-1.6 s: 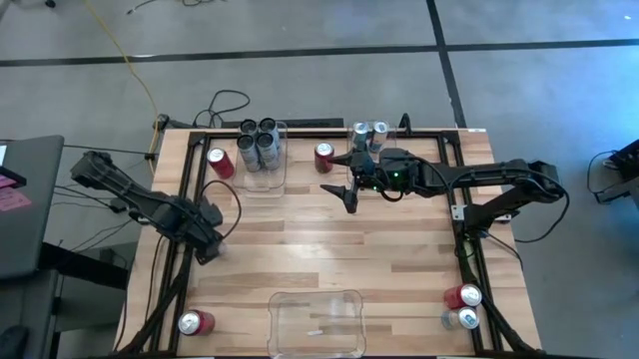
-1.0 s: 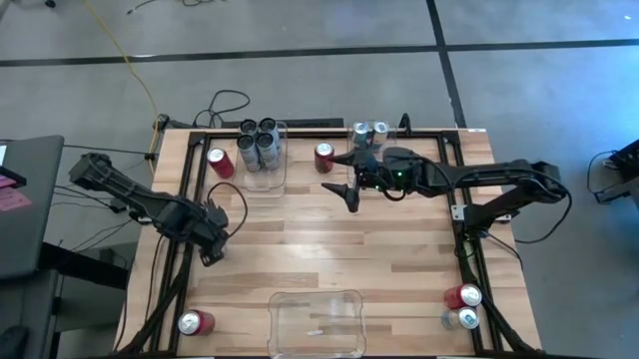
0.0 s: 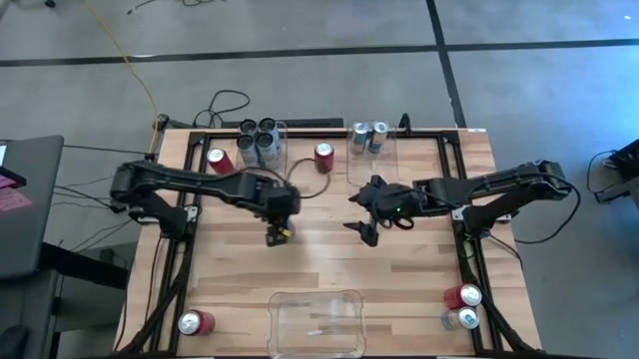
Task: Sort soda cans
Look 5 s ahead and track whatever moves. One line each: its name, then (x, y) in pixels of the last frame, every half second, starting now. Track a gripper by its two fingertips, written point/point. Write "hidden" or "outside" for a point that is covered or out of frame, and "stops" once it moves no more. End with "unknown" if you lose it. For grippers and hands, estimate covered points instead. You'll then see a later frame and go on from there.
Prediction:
slim silver and blue can: (285, 228) (305, 233) (325, 238) (333, 238) (333, 237) (333, 236) (332, 235) (322, 231) (323, 231) (326, 231) (329, 228)
robot's left gripper: (284, 212)/(286, 227) (304, 213)/(304, 230) (301, 210)/(300, 232) (303, 215)/(300, 237) (314, 224)/(309, 245) (317, 223)/(312, 243) (318, 223)/(313, 244) (321, 225)/(316, 245) (321, 226)/(318, 240) (324, 226)/(321, 241) (330, 224)/(325, 240)
robot's right gripper: (343, 225)/(349, 200) (346, 227)/(352, 203) (341, 217)/(349, 194) (346, 245)/(352, 222) (346, 252)/(352, 230) (344, 253)/(348, 231) (342, 247)/(344, 234) (332, 243)/(333, 228) (332, 241)/(334, 225) (339, 242)/(343, 218) (344, 244)/(347, 215)

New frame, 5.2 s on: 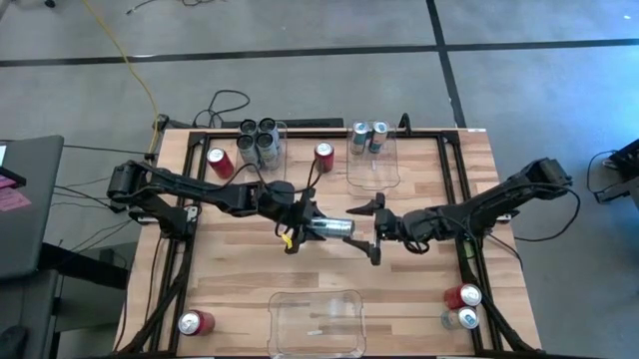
slim silver and blue can: (330, 227) (333, 219) (336, 211) (339, 202) (367, 155) (362, 150) (359, 146) (359, 146) stops
robot's left gripper: (330, 224)/(326, 239) (331, 223)/(326, 238) (326, 214)/(324, 233) (306, 202)/(306, 221) (300, 192)/(301, 211) (291, 193)/(294, 211) (291, 192)/(294, 210) (291, 193)/(294, 210) (291, 192)/(294, 210) (292, 192)/(295, 210) (290, 200)/(292, 219)
robot's right gripper: (343, 240)/(347, 212) (343, 237)/(346, 217) (341, 232)/(344, 216) (349, 212)/(354, 196) (371, 162)/(379, 151) (367, 159)/(376, 149) (358, 156)/(366, 146) (358, 154)/(366, 143) (357, 153)/(368, 139) (358, 144)/(372, 130) (382, 137)/(399, 120)

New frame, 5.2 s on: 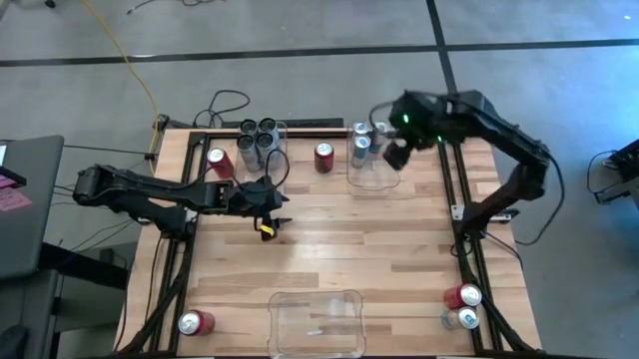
robot's left gripper: (290, 201)/(292, 219) (294, 206)/(295, 225) (300, 211)/(297, 231) (306, 213)/(300, 234) (310, 212)/(303, 233) stops
robot's right gripper: (389, 152)/(405, 135) (410, 214)/(423, 196) (438, 272)/(456, 257) (449, 316)/(469, 304) (455, 334)/(482, 322) (452, 327)/(482, 316) (450, 324)/(480, 312) (452, 327)/(480, 316) (457, 327)/(474, 321) (431, 318)/(446, 313) (419, 275)/(433, 268)

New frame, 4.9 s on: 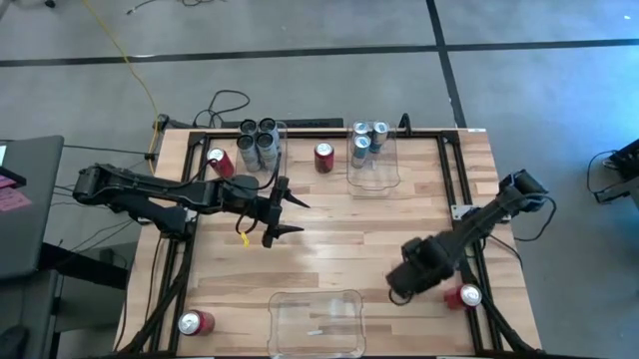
slim silver and blue can: hidden hidden (390, 214) (388, 214) (382, 217) hidden hidden hidden (381, 149) (377, 150) (373, 151)
robot's left gripper: (310, 208)/(304, 229) (310, 208)/(304, 229) (309, 202)/(304, 222) (307, 200)/(303, 220) (306, 201)/(301, 221) (305, 201)/(301, 221) (305, 200)/(301, 221) (305, 200)/(301, 221) (306, 200)/(302, 221) (305, 198)/(301, 218) (304, 192)/(300, 212)
robot's right gripper: (422, 285)/(436, 278) (402, 243)/(414, 235) (394, 220)/(407, 210) (388, 222)/(407, 207) (375, 217)/(393, 201) (377, 225)/(395, 209) (378, 220)/(390, 210) (381, 204)/(393, 194) (384, 158)/(397, 150) (376, 152)/(389, 144) (373, 150)/(383, 142)

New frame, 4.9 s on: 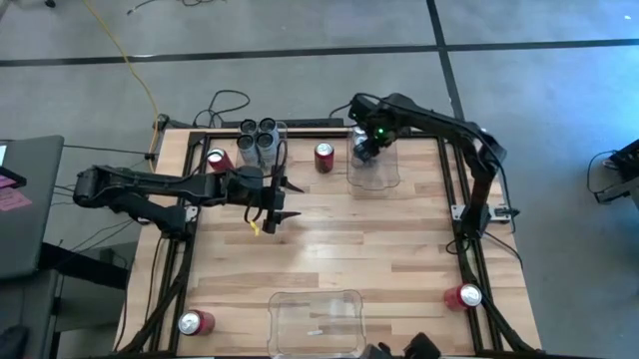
robot's left gripper: (304, 192)/(301, 212) (304, 192)/(300, 213) (303, 193)/(300, 213) (303, 193)/(300, 213) (303, 193)/(300, 213) (303, 193)/(300, 213) (301, 186)/(300, 206) (298, 169)/(300, 189) (316, 149)/(321, 170) (323, 133)/(331, 154) (323, 135)/(328, 157)
robot's right gripper: (373, 152)/(384, 143) (373, 150)/(385, 140) (371, 151)/(385, 141) (370, 151)/(384, 141) (371, 149)/(386, 139) (385, 132)/(398, 126) (404, 137)/(405, 136) (391, 140)/(393, 139) (367, 170)/(369, 169) (368, 171)/(369, 169) (371, 163)/(373, 162)

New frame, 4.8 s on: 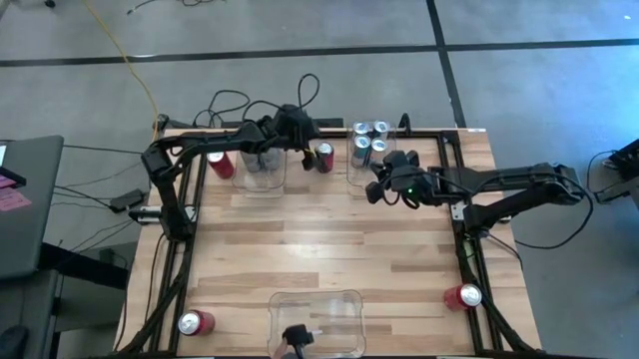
red soda can: (323, 158) (323, 158) (323, 158) (321, 171) (315, 200) (302, 244) (290, 287) (288, 302) (291, 306) (292, 312) (291, 314)
robot's left gripper: (321, 133)/(328, 155) (324, 140)/(329, 161) (325, 143)/(329, 160) (323, 156)/(326, 172) (319, 187)/(318, 206) (313, 241)/(303, 263) (296, 289)/(281, 310) (297, 291)/(285, 313) (296, 295)/(285, 317) (301, 301)/(290, 324) (298, 305)/(286, 327)
robot's right gripper: (369, 166)/(371, 165) (371, 163)/(373, 162) (370, 164)/(372, 163) (370, 164)/(372, 163) (368, 162)/(369, 161) (369, 164)/(370, 162) (363, 174)/(365, 173) (363, 173)/(364, 172) (362, 172)/(363, 170) (357, 178)/(358, 176) (356, 180)/(358, 178)

